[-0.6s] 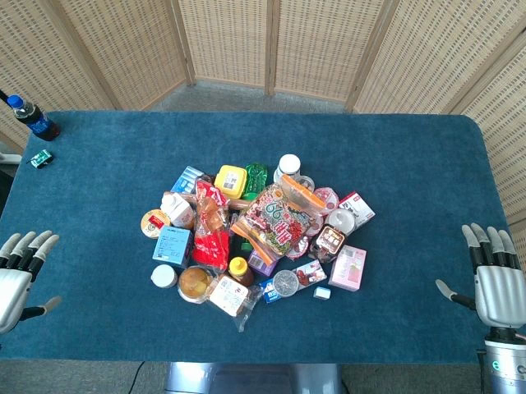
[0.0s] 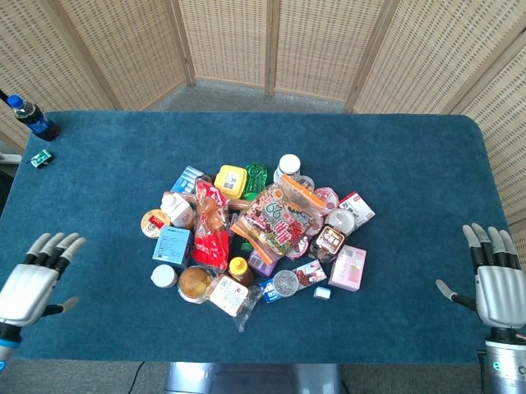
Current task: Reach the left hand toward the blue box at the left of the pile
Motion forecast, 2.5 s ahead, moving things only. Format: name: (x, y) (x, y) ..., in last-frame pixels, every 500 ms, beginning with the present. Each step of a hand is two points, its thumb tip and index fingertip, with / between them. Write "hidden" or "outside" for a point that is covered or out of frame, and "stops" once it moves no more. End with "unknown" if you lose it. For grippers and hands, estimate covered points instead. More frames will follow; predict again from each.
left robot hand: (77, 300)/(85, 239) (123, 281)/(138, 225) (155, 271)/(168, 214) (164, 265)/(177, 216) (167, 265)/(181, 222) (168, 269)/(179, 224)

